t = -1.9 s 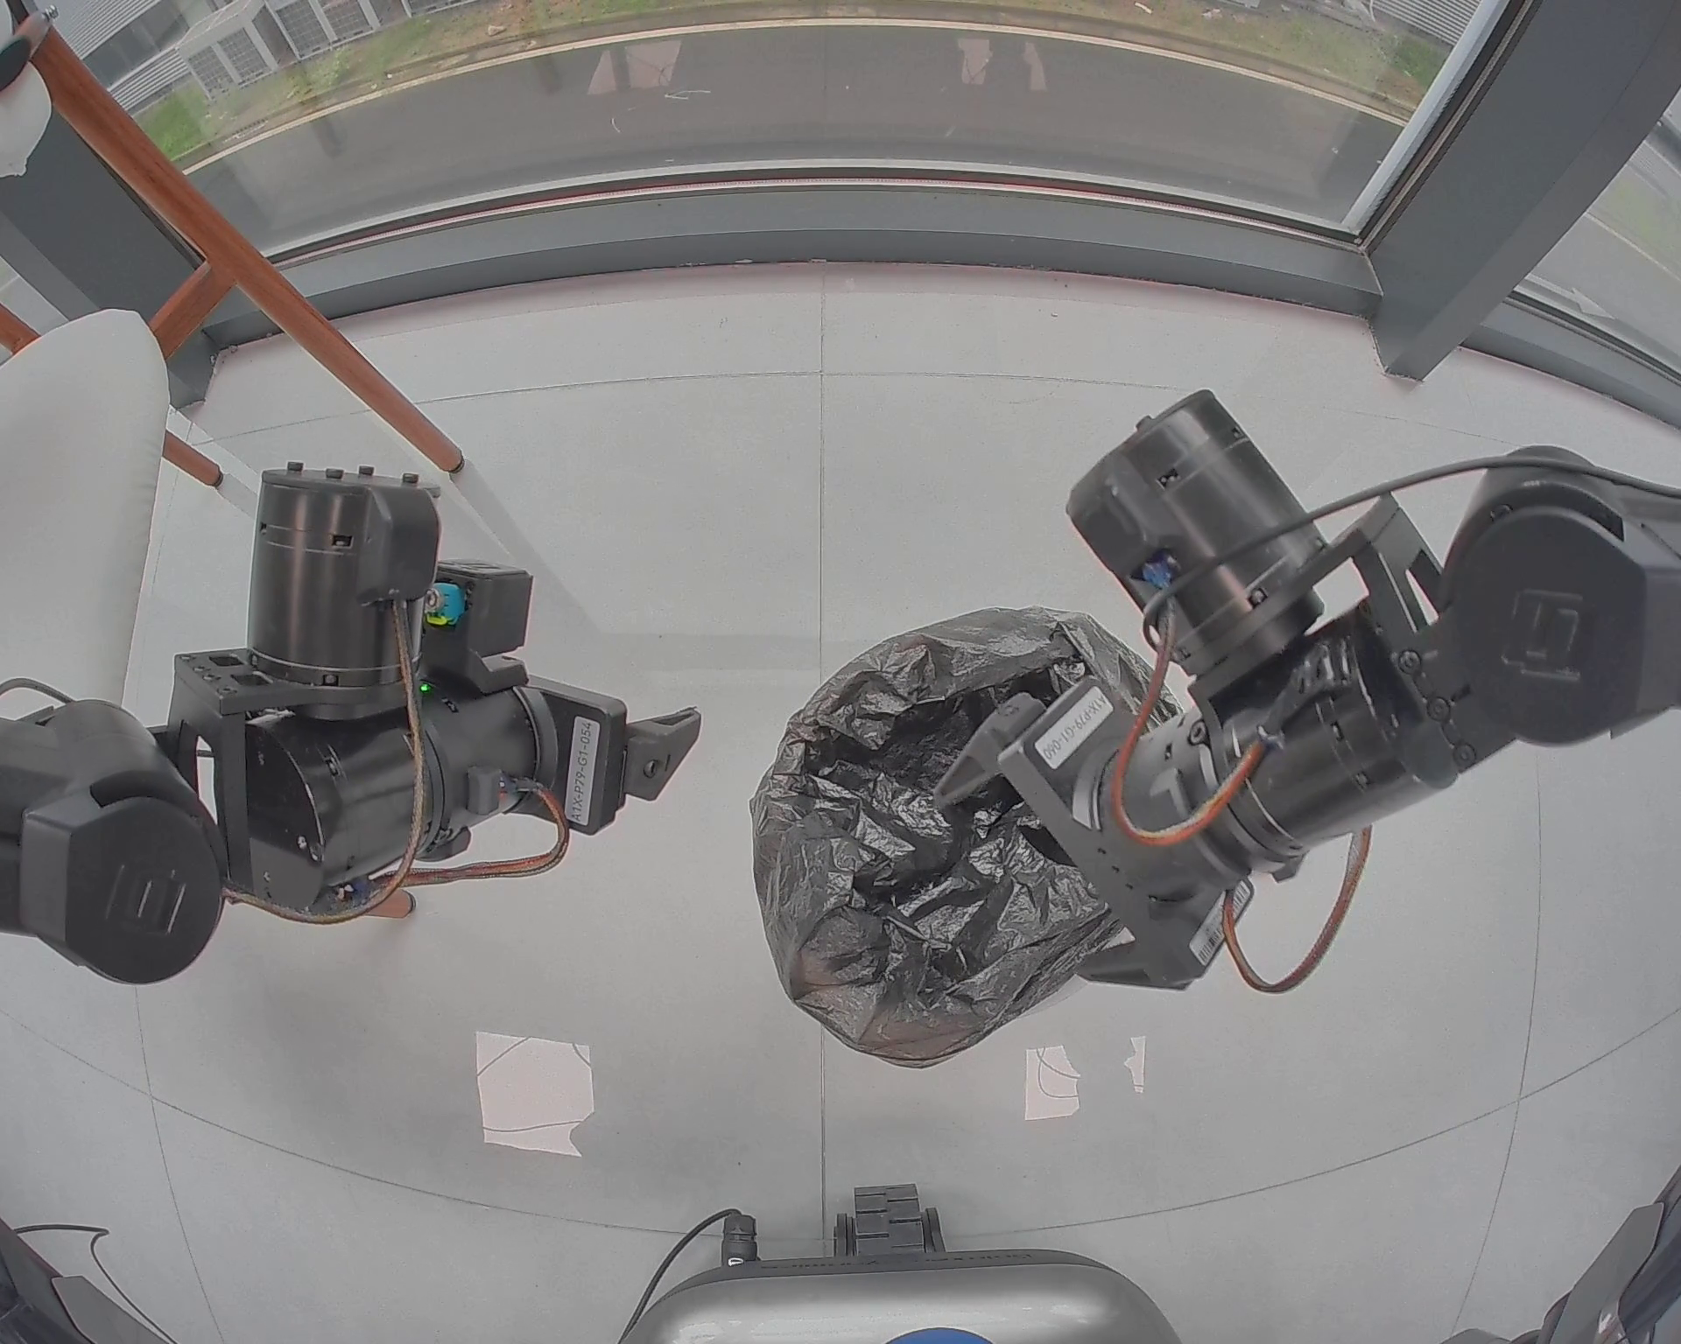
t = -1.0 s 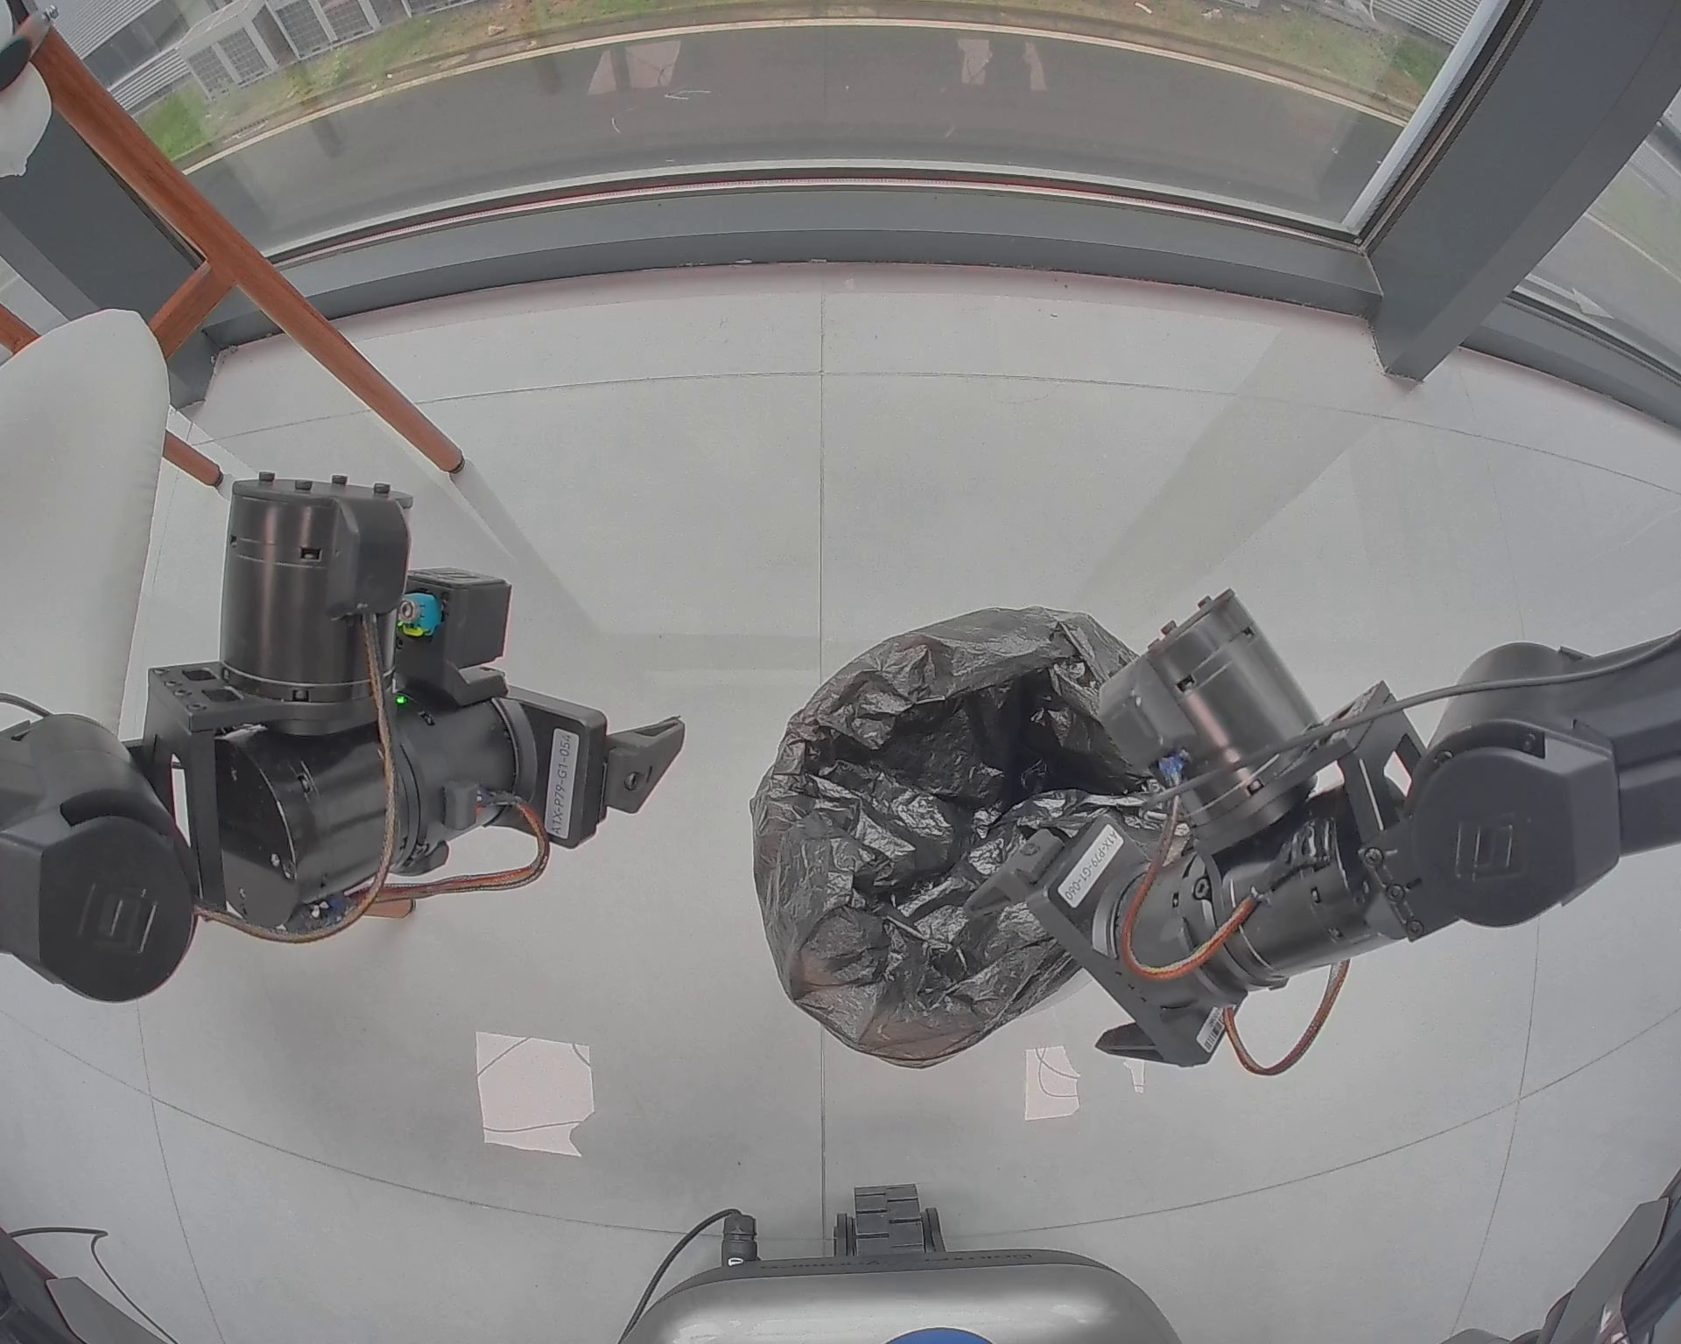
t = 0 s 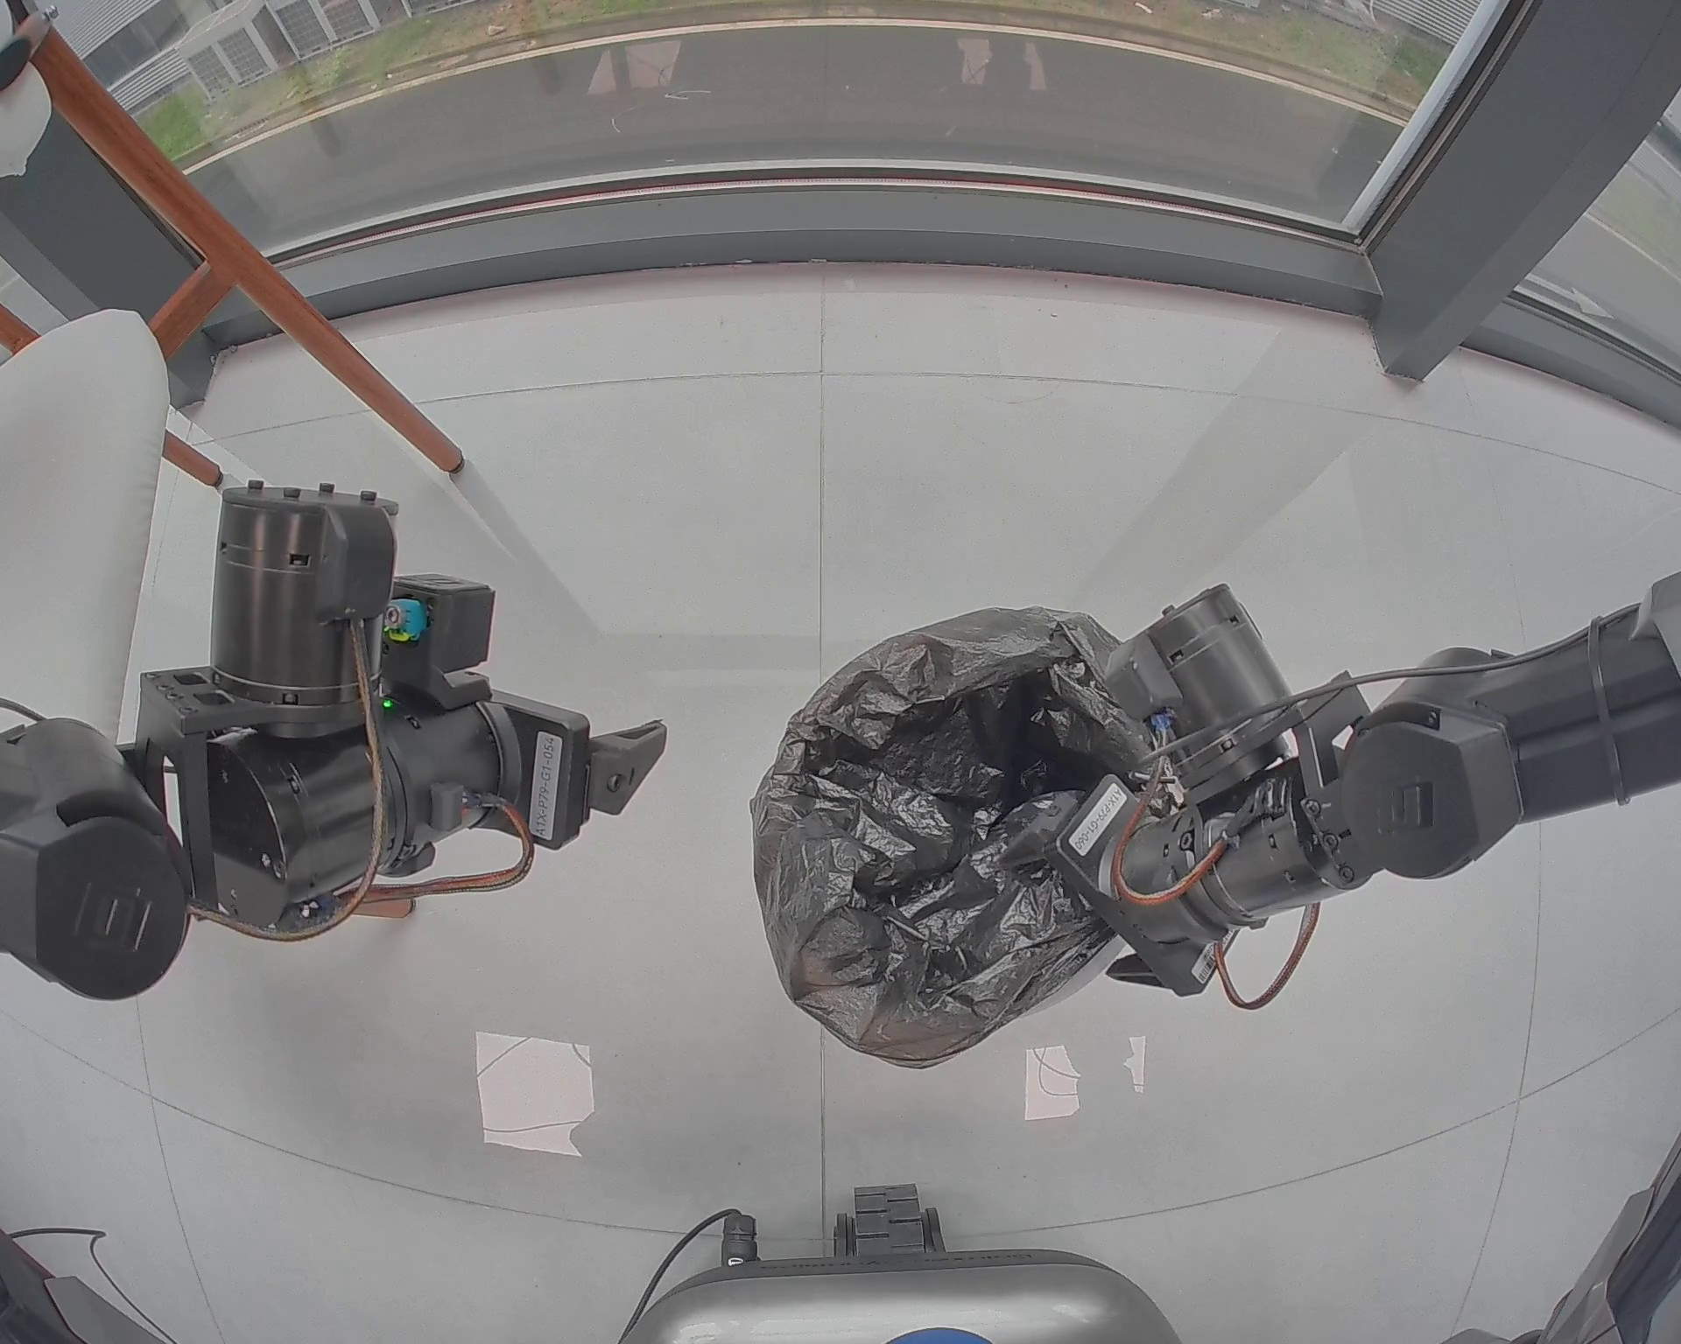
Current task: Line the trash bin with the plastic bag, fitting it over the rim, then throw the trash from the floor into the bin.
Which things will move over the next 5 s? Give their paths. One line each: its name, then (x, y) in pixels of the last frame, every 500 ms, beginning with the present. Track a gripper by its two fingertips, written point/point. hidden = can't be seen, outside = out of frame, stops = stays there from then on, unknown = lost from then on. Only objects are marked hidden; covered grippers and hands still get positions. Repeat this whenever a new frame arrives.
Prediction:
black plastic bag: (961, 832) (961, 831) (968, 843) (971, 855) (965, 840) (911, 846) (844, 856) (777, 866) stops
crumpled white tissue: (1256, 801) (1256, 801) (1256, 801) (1256, 801) (1256, 801) (1222, 810) (1180, 821) (1137, 832) (1137, 832) (1137, 835) (1135, 864)
robot's left gripper: (482, 691)/(650, 736) (475, 684)/(641, 727) (475, 679)/(641, 722) (475, 674)/(642, 716) (471, 669)/(638, 710) (421, 633)/(581, 661) (397, 610)/(557, 633) (367, 560)/(530, 569) stops
robot's right gripper: (1008, 865)/(1108, 967) (1057, 897)/(1062, 902) (1108, 969)/(1114, 973) (1116, 1037)/(1135, 1047) (1110, 946)/(1246, 1026) (1286, 778)/(1391, 815) (1215, 890)/(1314, 885) (1120, 871)/(1217, 857) (1121, 830)/(1213, 811) (1102, 826)/(1191, 804) (1090, 867)/(1177, 843)

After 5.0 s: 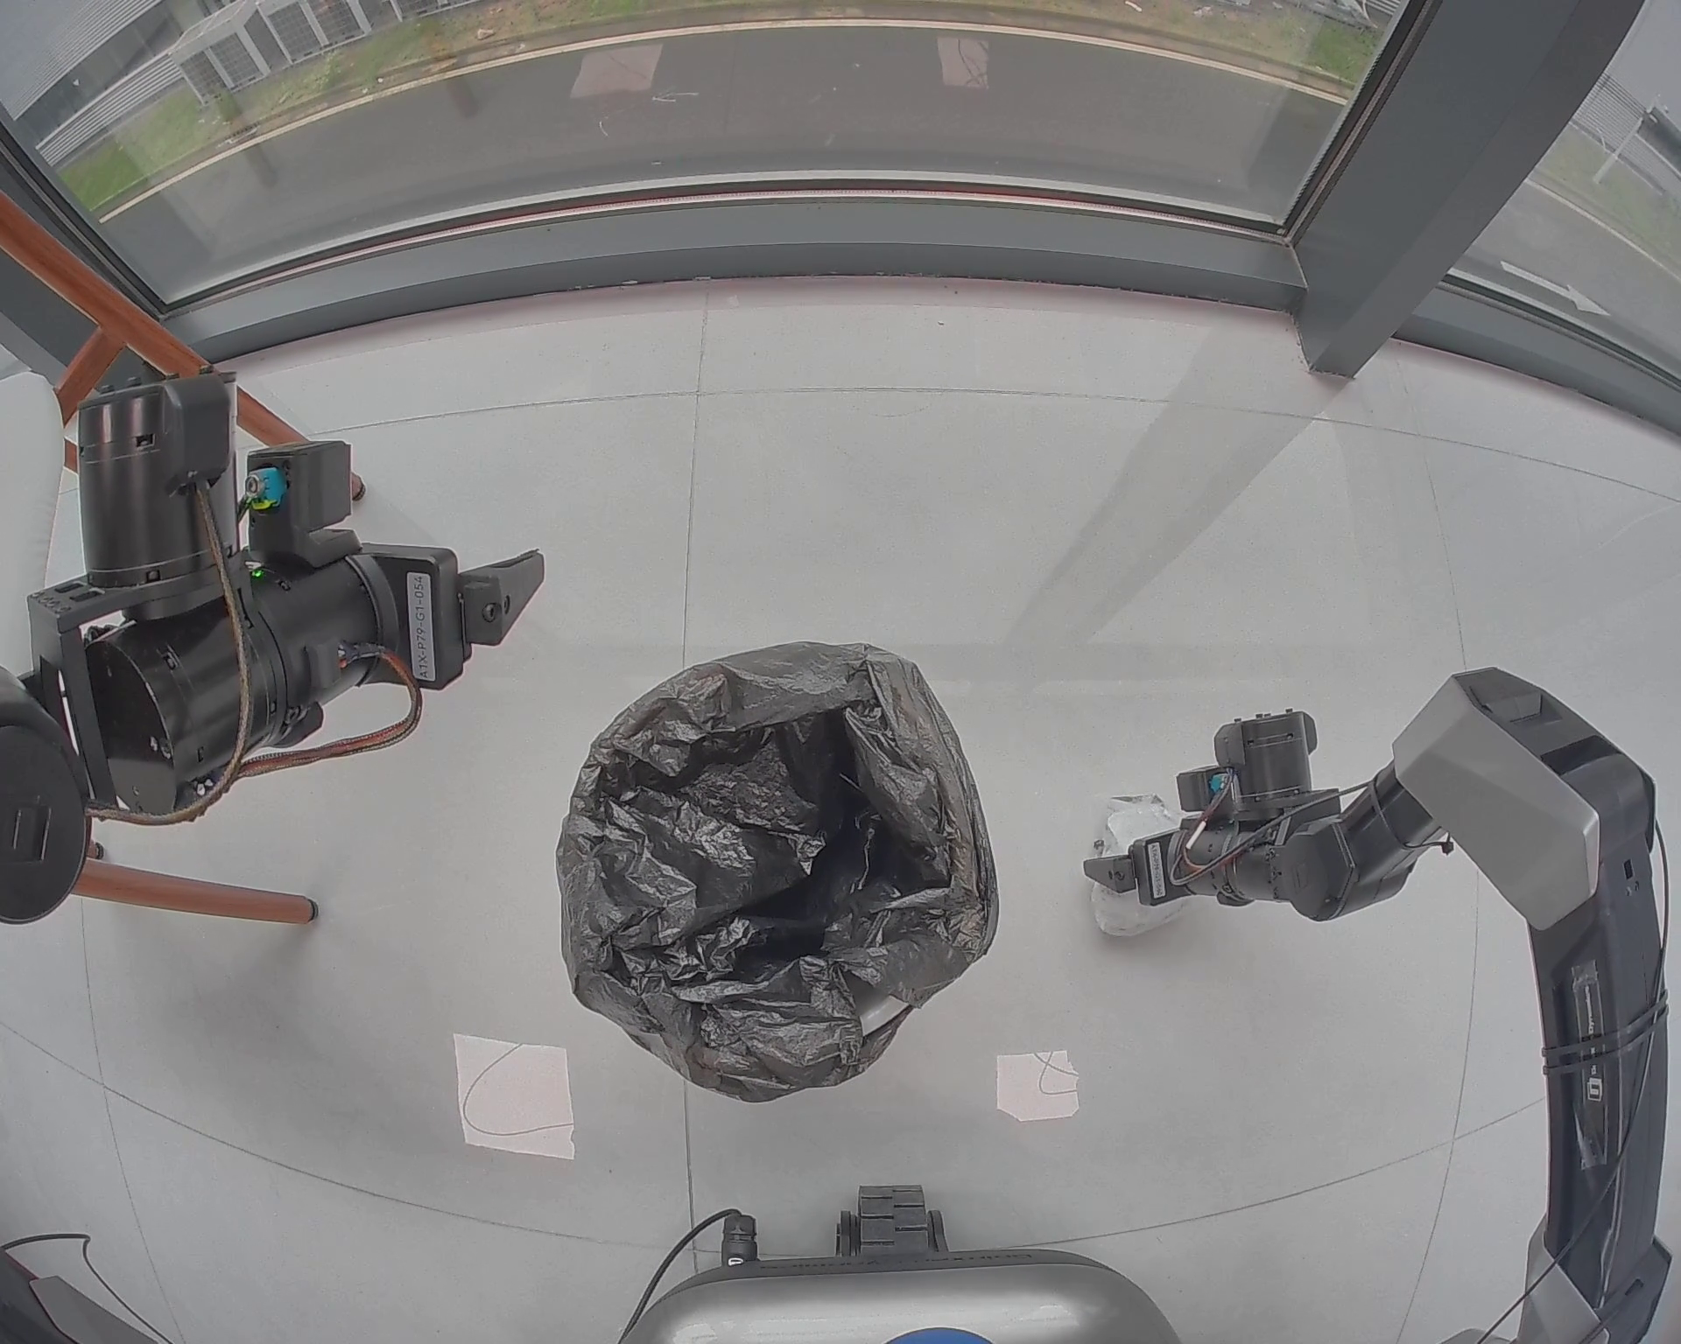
black plastic bag: (777, 866) (777, 866) (777, 866) (837, 877) (896, 887) stops
crumpled white tissue: (1135, 864) (1150, 864) (1177, 751) (1076, 794) (974, 837) (931, 863) (887, 888) (843, 914) stops
robot's left gripper: (365, 558)/(528, 568) (365, 558)/(528, 568) (355, 547)/(519, 554) (314, 504)/(480, 499) (292, 443)/(457, 412) (265, 441)/(427, 405) (170, 584)/(316, 569) (33, 889)/(148, 906) (58, 1099)/(164, 1159) (20, 1132)/(119, 1138) (79, 1119)/(199, 1184)
robot's right gripper: (1090, 867)/(1177, 843) (1139, 845)/(1158, 840) (1156, 729)/(1177, 730) (998, 687)/(1031, 692) (893, 807)/(1005, 800) (1055, 775)/(1212, 802) (1530, 744)/(1610, 814) (1636, 996)/outside (1573, 1128)/(1661, 1071) (1581, 1125)/(1669, 1068) (1590, 1119)/(1677, 1063)

